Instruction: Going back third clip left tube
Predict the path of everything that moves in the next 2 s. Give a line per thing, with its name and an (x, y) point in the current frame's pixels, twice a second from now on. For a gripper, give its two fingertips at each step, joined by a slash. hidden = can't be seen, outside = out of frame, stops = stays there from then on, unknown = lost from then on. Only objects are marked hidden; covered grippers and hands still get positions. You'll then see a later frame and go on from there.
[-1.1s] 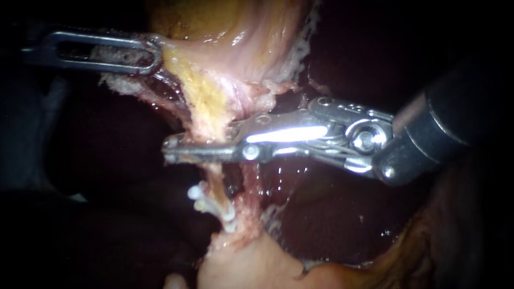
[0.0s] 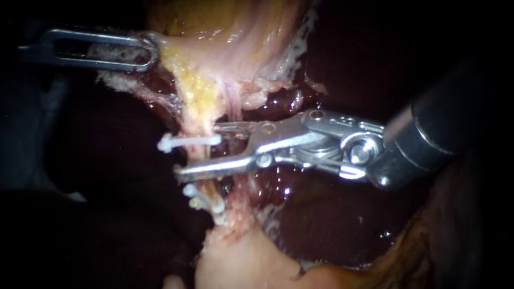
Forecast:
white plastic surgical clip: (188, 141) (186, 139) (184, 137) (192, 137) (201, 137)
yellowish gallbladder with attached tubes: (222, 51) (222, 51) (222, 51) (228, 51) (235, 51)
left gripper: (157, 54)/(155, 46) (157, 53)/(155, 45) (157, 53)/(154, 45) (171, 54)/(169, 46) (186, 55)/(183, 47)
right gripper: (176, 173)/(186, 128) (231, 185)/(235, 135) (286, 197)/(283, 142) (305, 192)/(302, 136) (312, 185)/(310, 128)

